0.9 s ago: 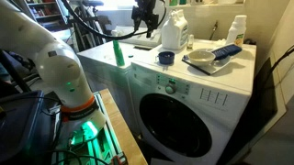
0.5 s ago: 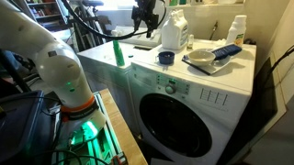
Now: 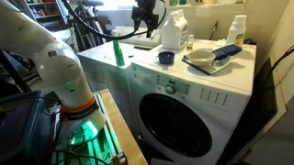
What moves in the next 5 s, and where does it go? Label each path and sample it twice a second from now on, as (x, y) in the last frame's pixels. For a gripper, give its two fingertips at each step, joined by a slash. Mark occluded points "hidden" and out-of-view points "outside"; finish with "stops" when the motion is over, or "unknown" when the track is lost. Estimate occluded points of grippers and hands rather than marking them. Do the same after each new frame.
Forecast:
cream bowl: (202, 58) (202, 58) (202, 58) (202, 58) (202, 58) (202, 58) (202, 57) (202, 55) (201, 50) (193, 44) (174, 40)
gripper: (148, 38)/(137, 32) (165, 39)/(155, 33) (192, 52)/(184, 45) (193, 61)/(189, 52) (196, 59)/(193, 49) (199, 66)/(199, 55) (197, 68)/(197, 64) (200, 64)/(200, 63) (201, 60)/(201, 59) (192, 51)/(192, 49) (178, 45)/(177, 44)

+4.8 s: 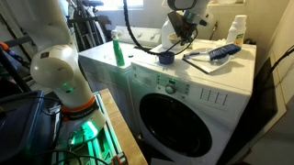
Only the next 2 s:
cream bowl: (179, 39) (167, 42) (160, 42) (162, 43) (168, 44)
gripper: (182, 46)/(181, 45) (171, 48)/(170, 47) (164, 49)/(163, 48) (166, 46)/(165, 45) (170, 50)/(169, 50)

